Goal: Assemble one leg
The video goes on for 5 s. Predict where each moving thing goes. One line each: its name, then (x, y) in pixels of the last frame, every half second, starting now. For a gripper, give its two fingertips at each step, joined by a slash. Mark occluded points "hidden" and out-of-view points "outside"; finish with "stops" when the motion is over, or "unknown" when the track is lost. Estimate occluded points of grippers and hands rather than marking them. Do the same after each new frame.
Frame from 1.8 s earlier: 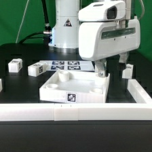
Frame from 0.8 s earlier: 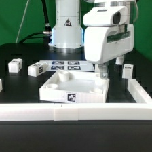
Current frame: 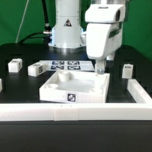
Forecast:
white square tabletop: (76, 87) (76, 87) (76, 87) (76, 87) (75, 87) (74, 88) (77, 89) (84, 90) (93, 92) (98, 93) (103, 94)
gripper: (103, 74)/(109, 68) (88, 68)/(95, 61) (85, 73)/(90, 66) (85, 79)/(90, 71) (86, 79)/(89, 74) (87, 77)/(88, 76) (87, 77)/(87, 76) (89, 79)/(89, 78) (96, 80)/(96, 79) (105, 81)/(104, 80) (105, 84)/(103, 78)

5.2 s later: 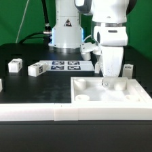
gripper: (106, 85)/(102, 77) (104, 82)/(102, 74) (107, 69)/(109, 63) (105, 69)/(112, 63) (112, 65)/(129, 62) (114, 64)/(135, 64) (121, 62)/(141, 64) (117, 65)/(138, 65) (116, 64)/(136, 65) (116, 69)/(136, 70) (120, 69)/(132, 70)

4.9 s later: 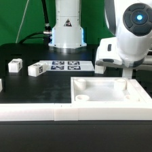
white table leg with tags: (128, 71) (126, 71) (127, 63) (127, 56) (126, 50) (119, 45) (126, 50) (129, 49) (128, 53) (128, 54) (136, 62)
gripper: (118, 69)/(134, 70) (122, 70)/(130, 70) (121, 67)/(130, 68) (120, 48)/(130, 48) (121, 50)/(130, 50) (113, 44)/(124, 43) (119, 50)/(130, 48) (123, 49)/(134, 47) (121, 53)/(132, 52) (120, 54)/(131, 53) (129, 63)/(140, 62)

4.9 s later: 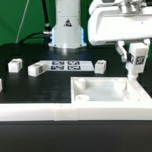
white table leg with tags: (137, 61) (135, 68) (135, 75) (135, 81) (133, 84) (131, 83) stops
gripper: (129, 61)/(140, 60) (126, 71)/(137, 70) (126, 74)/(138, 73) (127, 80)/(139, 79) (124, 83)/(135, 83) (119, 84)/(139, 83) (116, 84)/(142, 83) (117, 72)/(143, 71) (118, 79)/(145, 75) (118, 80)/(145, 76) (125, 79)/(138, 77)

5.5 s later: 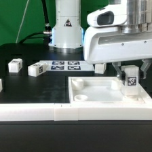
white table leg with tags: (130, 83) (131, 83) (132, 84) (133, 85) stops
gripper: (124, 79)/(138, 78) (124, 79)/(135, 81) (124, 78)/(134, 82) (122, 77)/(148, 82) (120, 79)/(151, 80) (122, 81)/(148, 78) (128, 80)/(141, 79) (127, 80)/(141, 80) (126, 79)/(137, 82) (127, 79)/(135, 82) (121, 78)/(149, 81)

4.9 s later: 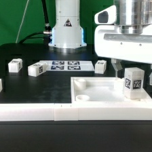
gripper: (123, 78)/(147, 82) (120, 81)/(150, 80) (125, 81)/(151, 77) (131, 80)/(143, 79) (128, 80)/(142, 80) (127, 80)/(139, 83) (122, 79)/(146, 84) (121, 82)/(151, 83) (122, 83)/(148, 81) (129, 82)/(141, 82) (127, 82)/(141, 83)

